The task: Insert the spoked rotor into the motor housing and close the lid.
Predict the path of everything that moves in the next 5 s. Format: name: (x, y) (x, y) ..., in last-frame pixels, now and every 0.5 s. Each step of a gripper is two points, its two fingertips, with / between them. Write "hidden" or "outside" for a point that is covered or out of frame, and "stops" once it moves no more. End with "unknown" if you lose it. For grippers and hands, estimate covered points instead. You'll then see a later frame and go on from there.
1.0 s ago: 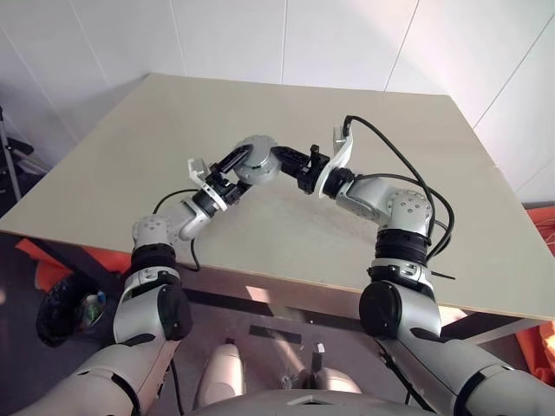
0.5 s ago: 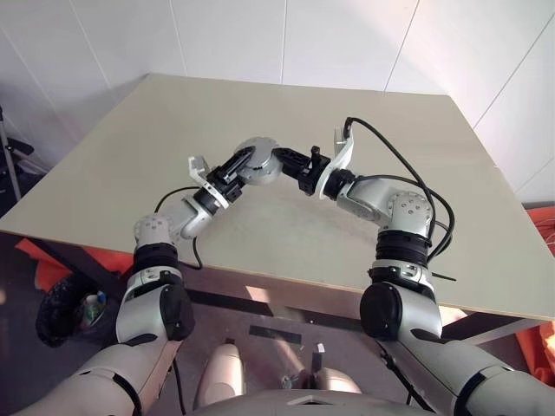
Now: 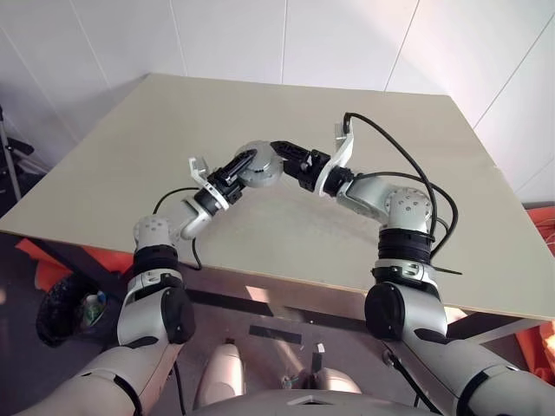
round silver motor housing: (258, 164) (237, 170) (201, 185) (199, 197) (197, 197) (195, 197) (193, 198) stops
left gripper: (257, 151)/(255, 167) (235, 158)/(235, 174) (200, 172)/(202, 187) (198, 184)/(198, 198) (176, 182)/(177, 197) (155, 180)/(157, 196) (165, 178)/(164, 192) (204, 194)/(193, 193) (238, 208)/(218, 193) (241, 212)/(221, 198) (247, 211)/(227, 198)
right gripper: (271, 144)/(277, 164) (297, 138)/(306, 153) (302, 140)/(311, 156) (297, 140)/(307, 156) (296, 142)/(306, 157) (295, 143)/(305, 159) (293, 152)/(305, 163) (303, 182)/(317, 174) (307, 199)/(326, 178) (311, 207)/(328, 185) (311, 217)/(330, 197)

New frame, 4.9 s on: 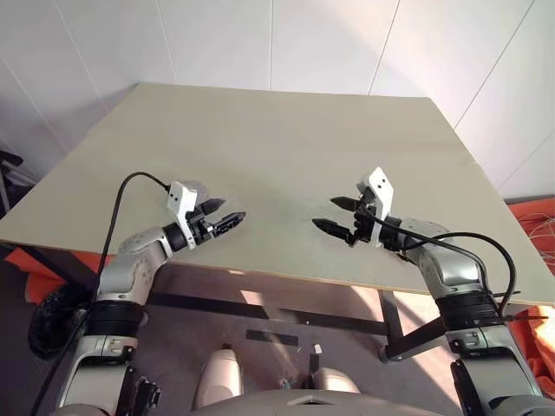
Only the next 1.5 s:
left gripper: (246, 213)/(226, 200) (251, 202)/(228, 191) (252, 199)/(229, 187) (252, 195)/(228, 184)
right gripper: (312, 220)/(330, 199) (308, 206)/(329, 186) (310, 198)/(333, 178) (310, 192)/(335, 171)

